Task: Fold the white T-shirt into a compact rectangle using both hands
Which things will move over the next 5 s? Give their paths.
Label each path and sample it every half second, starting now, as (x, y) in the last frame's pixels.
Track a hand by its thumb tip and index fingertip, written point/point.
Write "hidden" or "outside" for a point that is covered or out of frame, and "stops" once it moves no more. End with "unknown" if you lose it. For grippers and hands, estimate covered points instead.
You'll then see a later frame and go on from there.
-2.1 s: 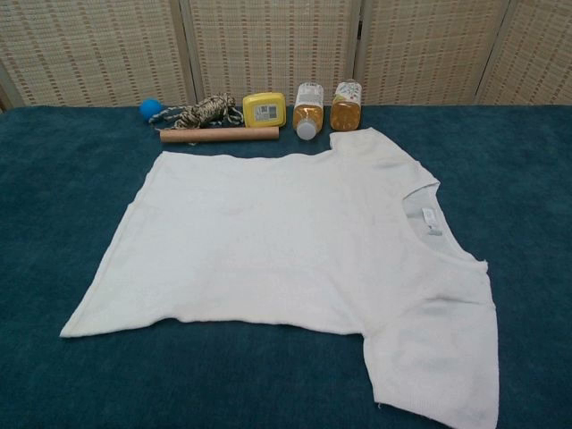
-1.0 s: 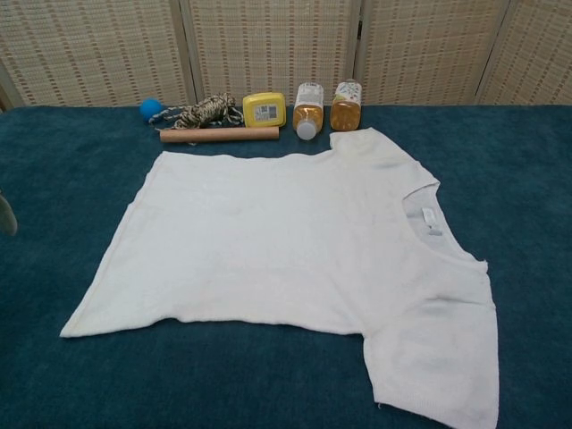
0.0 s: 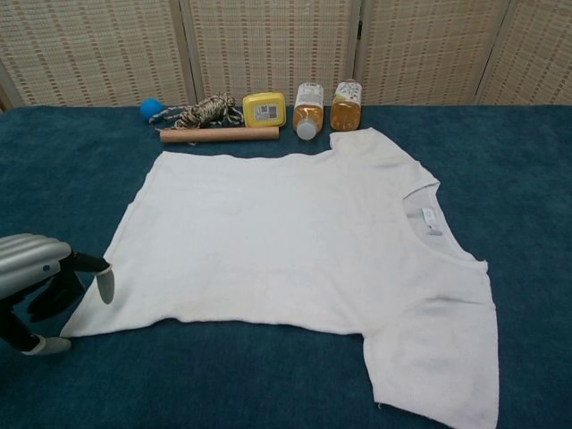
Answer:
left robot hand: (69, 344)/(108, 301) (78, 337)/(112, 298) (90, 327)/(115, 299) (99, 308)/(108, 301) (101, 301)/(108, 296) (96, 299)/(103, 296) (90, 298)/(96, 295) (89, 298)/(95, 294) (88, 298)/(93, 294) (85, 300)/(90, 295) (82, 295)/(88, 290)
right robot hand: outside outside outside outside outside (549, 334)/(522, 294) (531, 341)/(505, 303) (511, 341)/(487, 307) (496, 338)/(473, 304) (479, 331)/(459, 301) (474, 312)/(461, 295)

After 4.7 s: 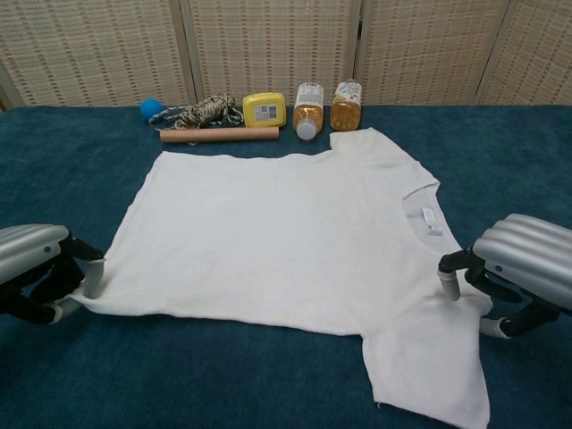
white T-shirt: (301, 253) (301, 251) (307, 251) (313, 274) (307, 309) (299, 328) (303, 310) (310, 298) (311, 292) (309, 285) (307, 279)
left robot hand: (83, 300)/(89, 296) (81, 291)/(87, 286) (47, 290)/(53, 283) outside outside outside (7, 285)/(13, 278) (51, 267)/(56, 261) (97, 247)/(102, 242) (122, 235)/(128, 231) (130, 230)/(135, 224)
right robot hand: (472, 323)/(455, 298) (476, 305)/(465, 293) (520, 297)/(512, 288) outside outside outside outside (548, 272)/(539, 266) (525, 258)/(516, 252) (495, 240)/(486, 235) (483, 231)/(473, 225)

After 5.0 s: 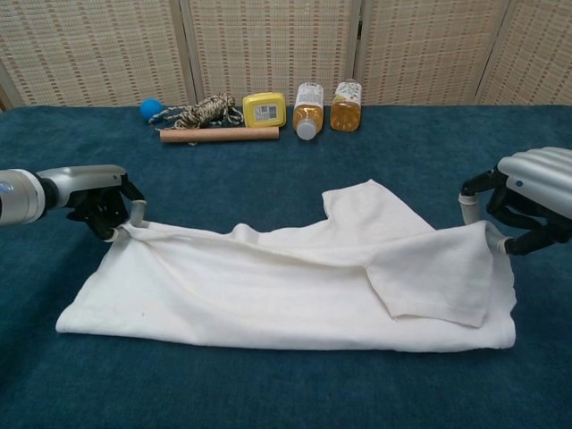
white T-shirt: (307, 279) (306, 276) (299, 276) (293, 276) (290, 276) stops
left robot hand: (130, 230)/(135, 224) (133, 226)/(139, 222) (131, 225)/(137, 220) (128, 225)/(137, 209) (121, 227)/(142, 166) (103, 219)/(127, 153) (89, 213)/(114, 143) (78, 212)/(103, 141) (69, 215)/(94, 145) (60, 211)/(85, 140) (47, 207)/(73, 132)
right robot hand: (483, 231)/(473, 225) (473, 217)/(463, 212) (459, 214)/(450, 207) (448, 213)/(438, 206) (442, 218)/(433, 211) (440, 227)/(415, 176) (459, 236)/(412, 151) (466, 258)/(421, 195) (455, 284)/(428, 261) (431, 242)/(420, 232) (406, 193)/(401, 184)

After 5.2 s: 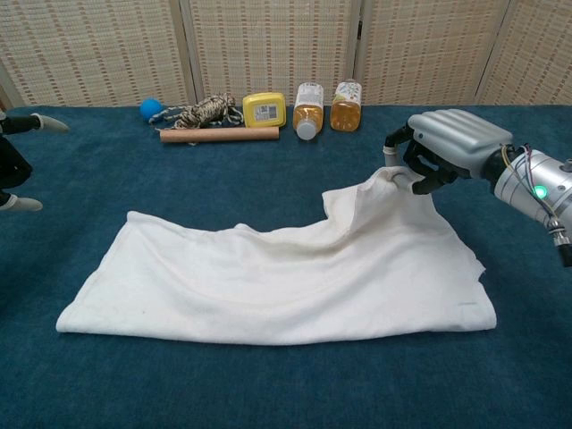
left robot hand: (41, 206)/(68, 130) (34, 207)/(61, 129) (27, 208)/(54, 129) (18, 209)/(44, 131) (15, 214)/(42, 136) (17, 215)/(44, 137) (21, 215)/(49, 138) (19, 214)/(46, 136) (18, 216)/(47, 137) (21, 219)/(49, 139) (23, 218)/(52, 139)
right robot hand: (396, 178)/(392, 168) (391, 176)/(387, 167) (382, 175)/(371, 158) (370, 178)/(344, 142) (374, 196)/(350, 172) (374, 197)/(357, 183) (378, 194)/(369, 180) (376, 186)/(368, 172) (400, 202)/(390, 186) (429, 240)/(407, 222) (445, 266)/(402, 230)

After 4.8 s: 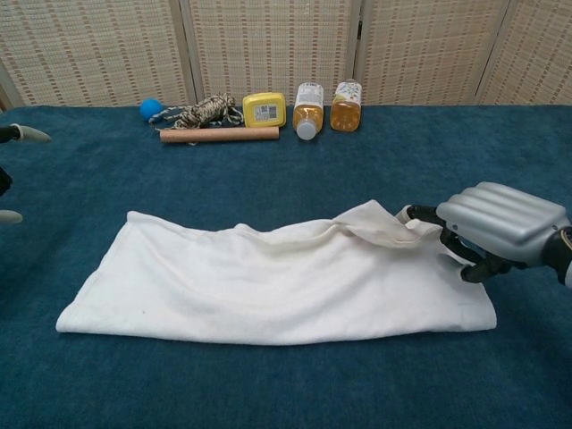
left robot hand: (21, 218)/(50, 139) (25, 217)/(54, 139) (33, 223)/(74, 155) (51, 238)/(98, 187) (76, 259)/(118, 224) (87, 269)/(128, 239) (93, 273)/(136, 244) (100, 273)/(146, 244) (114, 266)/(137, 251) (122, 263)/(133, 254) (101, 256)/(111, 247)
right robot hand: (439, 258)/(399, 222) (454, 278)/(408, 242) (506, 191)/(457, 148) (554, 131)/(511, 81) (570, 145)/(550, 91) (570, 147)/(566, 91) outside outside outside outside outside

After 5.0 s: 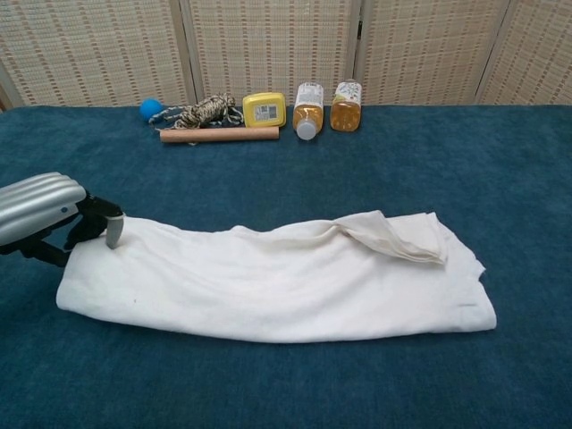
white T-shirt: (276, 279) (212, 275) (168, 273) (185, 270) (214, 268) (240, 271) (250, 272) (254, 274) stops
left robot hand: (101, 256)/(111, 247) (43, 244)/(47, 236) (8, 232)/(11, 225) (61, 210)/(72, 202) (149, 190)/(162, 181) (225, 203)/(238, 196) (269, 219)/(282, 213) (295, 233)/(312, 226) (310, 245)/(339, 222) (324, 243)/(367, 191) (338, 231)/(390, 153)

